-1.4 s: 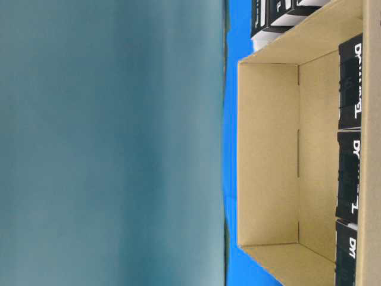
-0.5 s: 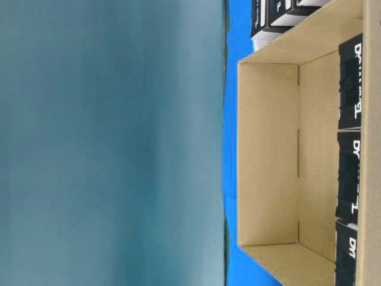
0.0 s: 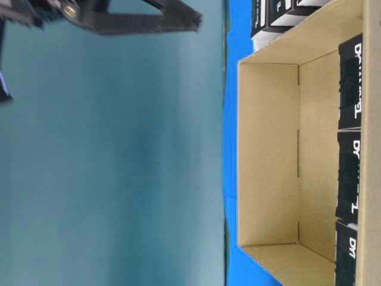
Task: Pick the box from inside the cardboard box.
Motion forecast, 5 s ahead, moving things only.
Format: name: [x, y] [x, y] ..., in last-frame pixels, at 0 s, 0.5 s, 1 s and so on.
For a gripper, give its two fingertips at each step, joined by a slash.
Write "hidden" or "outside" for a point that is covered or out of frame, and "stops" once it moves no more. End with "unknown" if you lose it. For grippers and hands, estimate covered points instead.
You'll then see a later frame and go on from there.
black Dynamixel box: [362, 83] [362, 83] [362, 83] [361, 83] [358, 84] [356, 85] [341, 94] [335, 97] [335, 96] [335, 96] [326, 96]
black robot gripper: [201, 21]/[189, 21] [256, 44]/[238, 47] [311, 66]/[288, 73] [346, 82]/[318, 90] [350, 87]/[322, 94] [354, 92]/[326, 99] [332, 101]/[310, 105] [316, 100]/[292, 108] [295, 86]/[261, 107] [322, 73]/[280, 105] [360, 75]/[311, 112]

